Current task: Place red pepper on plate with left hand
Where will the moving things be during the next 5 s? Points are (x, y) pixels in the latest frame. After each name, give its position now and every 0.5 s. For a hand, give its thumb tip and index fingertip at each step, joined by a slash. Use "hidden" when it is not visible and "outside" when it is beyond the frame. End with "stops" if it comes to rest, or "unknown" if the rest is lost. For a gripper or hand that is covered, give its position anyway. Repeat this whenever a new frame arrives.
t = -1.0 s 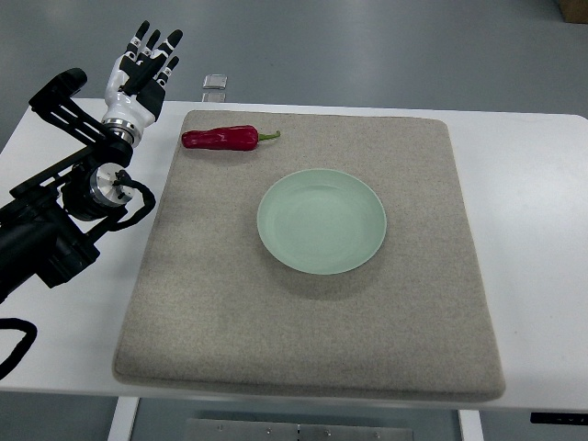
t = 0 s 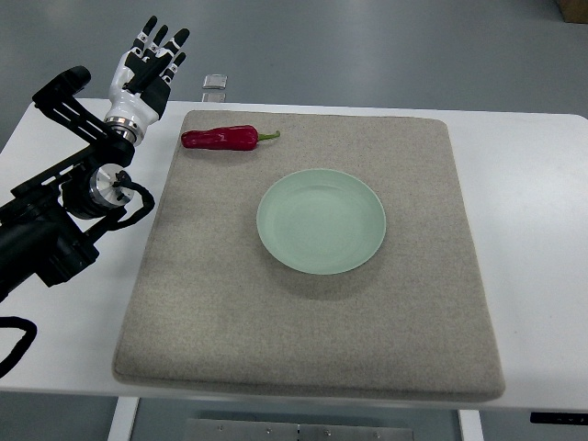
black and white robot hand: (187, 30)/(153, 17) (187, 28)/(154, 10) (220, 64)/(199, 17) (253, 100)/(244, 25) (240, 132)/(250, 55) (221, 149)/(241, 81) (221, 156)/(241, 102) (223, 157)/(240, 117) (222, 155)/(237, 122) (225, 154)/(238, 127) (220, 150)/(231, 127)

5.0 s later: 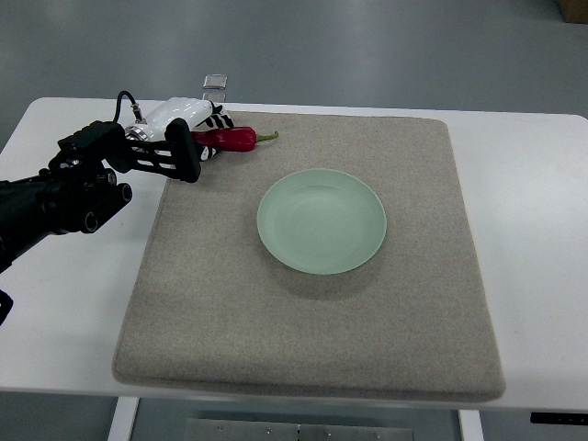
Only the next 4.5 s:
red pepper: (225, 139) (227, 137) (275, 132) (330, 156) (345, 203) (339, 202) (334, 216) stops
black and white robot hand: (220, 150)/(231, 127) (221, 146)/(232, 125) (267, 142)/(280, 119) (319, 165)/(336, 143) (334, 210)/(354, 191) (328, 210)/(349, 187) (320, 206)/(359, 129) (287, 90)/(267, 22) (231, 47)/(190, 17) (209, 47)/(170, 29)

